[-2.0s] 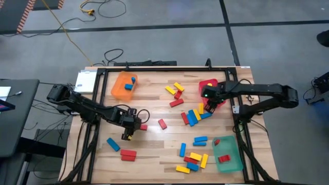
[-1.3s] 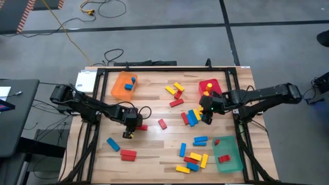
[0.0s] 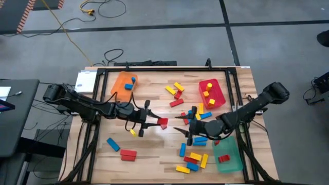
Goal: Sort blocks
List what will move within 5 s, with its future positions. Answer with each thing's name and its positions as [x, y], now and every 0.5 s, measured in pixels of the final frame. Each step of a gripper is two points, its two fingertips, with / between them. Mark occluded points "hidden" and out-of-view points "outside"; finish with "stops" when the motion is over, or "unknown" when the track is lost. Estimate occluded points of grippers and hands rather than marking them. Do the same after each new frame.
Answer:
red block: [162, 121] [163, 121] [163, 121] [163, 119] [163, 119] [163, 118] [163, 118] [166, 120] [183, 130] [202, 139] [216, 151]
robot's left gripper: [162, 119]/[161, 124] [162, 119]/[162, 124] [163, 119]/[162, 124] [163, 118]/[162, 123] [163, 118]/[162, 123] [163, 118]/[162, 123] [163, 117]/[162, 123] [163, 118]/[161, 125] [160, 120]/[157, 130] [156, 123]/[153, 133] [155, 126]/[152, 136]
robot's right gripper: [173, 128]/[175, 118] [167, 125]/[169, 115] [165, 124]/[166, 114] [165, 122]/[165, 114] [164, 122]/[164, 114] [163, 121]/[164, 113] [163, 120]/[164, 112] [163, 121]/[164, 116] [178, 132]/[177, 127] [205, 143]/[205, 139] [219, 158]/[220, 153]

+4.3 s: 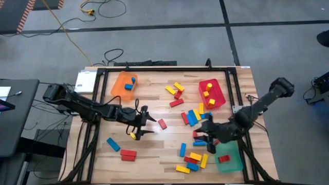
red block: [196, 135] [210, 146] [222, 156] [224, 157] hidden hidden [231, 164] stops
blue block: [199, 144] [199, 144] [199, 144] [199, 144] [199, 144] [199, 144] [199, 144] [199, 144] hidden [194, 145] [176, 139]
robot's left gripper: [157, 122]/[154, 132] [155, 125]/[153, 135] [154, 128]/[151, 138] [145, 134]/[142, 143] [144, 136]/[140, 146] [147, 137]/[143, 146] [149, 135]/[146, 145] [150, 134]/[146, 144] [150, 134]/[147, 144] [154, 133]/[151, 143] [158, 128]/[155, 139]
robot's right gripper: [194, 138]/[194, 134] [214, 155]/[215, 150] [222, 157]/[223, 153] [224, 157]/[226, 151] [224, 158]/[226, 151] [215, 156]/[216, 147] [203, 148]/[203, 140] [204, 146]/[204, 139] [203, 146]/[203, 143] [199, 146]/[199, 144] [179, 141]/[179, 139]

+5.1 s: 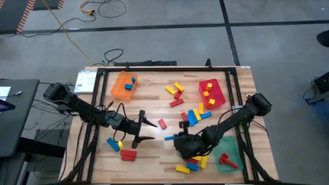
blue block: [171, 138] [159, 130] [153, 127] [153, 126] [153, 125] [154, 125] [144, 105] [133, 87] hidden hidden hidden
robot's left gripper: [158, 128]/[155, 138] [157, 126]/[155, 137] [155, 125]/[154, 134] [155, 125]/[155, 131] [155, 125]/[155, 129] [155, 126]/[155, 128] [150, 105]/[151, 107] [135, 81]/[136, 83] [125, 78]/[126, 79] [125, 84]/[126, 85] [124, 83]/[127, 85]
robot's right gripper: [175, 138]/[174, 136] [161, 128]/[161, 126] [156, 127]/[156, 125] [156, 126]/[156, 123] [157, 125]/[157, 123] [157, 124]/[158, 122] [167, 123]/[168, 116] [174, 127]/[175, 120] [179, 132]/[180, 126] stops

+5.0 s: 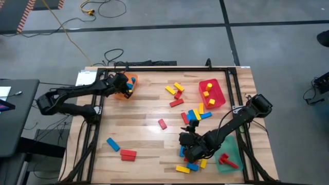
robot's left gripper: [124, 83]/[127, 85] [127, 82]/[130, 86] [135, 93]/[137, 97] [140, 107]/[141, 112] [143, 116]/[143, 122] [146, 127]/[145, 133] [149, 137]/[146, 143] [149, 138]/[146, 144] [152, 135]/[149, 142] [150, 137]/[147, 143] [145, 138]/[143, 144]
robot's right gripper: [180, 133]/[181, 127] [181, 133]/[182, 127] [182, 133]/[183, 127] [183, 134]/[184, 128] [185, 143]/[185, 136] [186, 149]/[186, 142] [187, 157]/[185, 150] [184, 150]/[181, 143] [187, 146]/[183, 140] [182, 140]/[179, 133] [185, 129]/[184, 122]

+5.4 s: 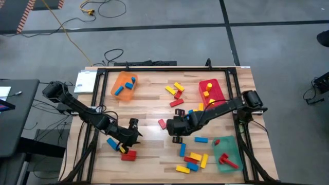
red block: [162, 124] [162, 124] hidden hidden hidden hidden hidden hidden [165, 134] [159, 137] [157, 140]
robot's left gripper: [143, 137]/[141, 143] [142, 136]/[140, 142] [143, 137]/[141, 143] [144, 137]/[142, 143] [144, 137]/[142, 143] [143, 137]/[142, 143] [144, 138]/[142, 143] [144, 137]/[142, 143] [148, 137]/[146, 143] [151, 139]/[148, 144] [154, 140]/[151, 145]
robot's right gripper: [171, 130]/[172, 123] [161, 131]/[163, 122] [161, 125]/[164, 117] [161, 126]/[165, 119] [168, 131]/[169, 124] [171, 135]/[174, 126] [171, 137]/[175, 127] [172, 136]/[174, 129] [168, 137]/[169, 133] [161, 141]/[161, 136] [158, 143]/[158, 139]

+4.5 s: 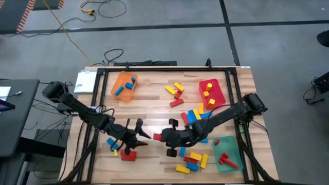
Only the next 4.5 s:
red block: [159, 137] [157, 140] [156, 140] [157, 137] [159, 135] [161, 132] [161, 132] [162, 132] [179, 135] hidden
robot's left gripper: [151, 139]/[148, 144] [154, 140]/[151, 145] [157, 138]/[156, 142] [156, 141]/[156, 142] [160, 134]/[159, 136] [162, 131]/[162, 133] [163, 131]/[163, 134] [163, 131]/[162, 134] [162, 131]/[161, 137] [159, 135]/[157, 141]
robot's right gripper: [161, 141]/[161, 136] [158, 143]/[158, 139] [157, 143]/[157, 138] [157, 143]/[157, 138] [165, 140]/[165, 131] [164, 135]/[165, 127] [163, 133]/[164, 129] [164, 133]/[164, 130] [181, 136]/[181, 134] [214, 144]/[215, 141]

